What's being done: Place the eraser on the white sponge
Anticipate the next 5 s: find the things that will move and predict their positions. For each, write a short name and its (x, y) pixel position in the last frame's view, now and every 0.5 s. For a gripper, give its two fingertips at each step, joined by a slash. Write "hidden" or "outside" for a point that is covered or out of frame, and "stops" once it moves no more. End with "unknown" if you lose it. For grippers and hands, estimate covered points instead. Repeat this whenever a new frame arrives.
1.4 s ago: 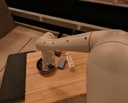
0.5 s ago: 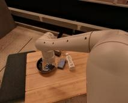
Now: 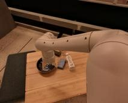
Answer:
robot's right gripper: (45, 68)/(57, 66) (45, 68)/(57, 66) (46, 61)/(58, 60) (48, 50)/(60, 48) (49, 52)/(60, 50) (53, 50)/(63, 48) (55, 49)/(64, 46) (51, 52)/(59, 47) (51, 52)/(59, 47) (49, 52)/(56, 46) (49, 51)/(55, 44)

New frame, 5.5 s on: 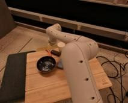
black eraser: (56, 53) (56, 53) (56, 53) (56, 53) (56, 53) (56, 53) (56, 53) (56, 53) (55, 53) (53, 48) (55, 46)
robot's right gripper: (49, 50)/(55, 44) (48, 52)/(54, 46) (49, 54)/(54, 48) (51, 55)/(56, 50) (53, 55)/(58, 50) (52, 56)/(57, 51) (52, 56)/(58, 52) (54, 56)/(58, 53) (56, 54)/(56, 54) (55, 49)/(55, 48) (56, 47)/(57, 47)

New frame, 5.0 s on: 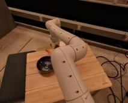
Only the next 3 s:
black eraser: (55, 46) (56, 50) (57, 55) (58, 58) (58, 60) (59, 61) (60, 62)
robot's right gripper: (56, 47)/(57, 47) (54, 49)/(55, 49) (56, 55)/(57, 55) (57, 57)/(58, 57) (58, 61)/(59, 61) (59, 62)/(60, 62) (57, 63)/(63, 62)

